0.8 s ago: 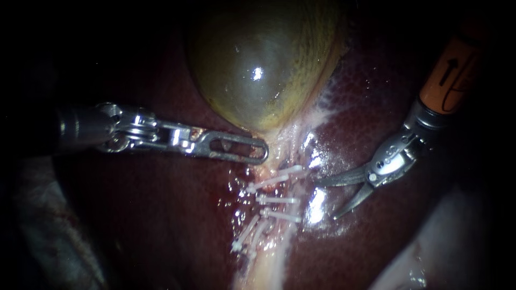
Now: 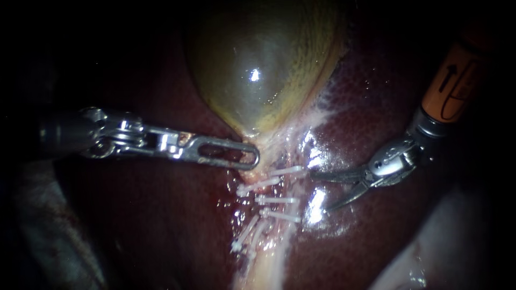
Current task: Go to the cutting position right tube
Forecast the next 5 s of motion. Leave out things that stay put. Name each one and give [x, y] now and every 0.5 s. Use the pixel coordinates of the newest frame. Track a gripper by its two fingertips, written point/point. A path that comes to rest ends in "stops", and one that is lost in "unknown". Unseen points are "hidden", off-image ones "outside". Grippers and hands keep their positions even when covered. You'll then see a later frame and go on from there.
left gripper: [259, 156]/[256, 159] [250, 163]/[246, 164] [243, 160]/[239, 163] [243, 163]/[239, 165] [243, 164]/[240, 166] [244, 166]/[241, 168] [245, 168]/[241, 169] stops
right gripper: [310, 175]/[325, 211] [308, 178]/[321, 211] [301, 178]/[315, 207] [294, 181]/[304, 208] [292, 183]/[299, 209] [289, 185]/[294, 211] [286, 187]/[289, 213] [283, 189]/[281, 210] [279, 190]/[273, 208] [272, 190]/[264, 209] [269, 191]/[260, 209]

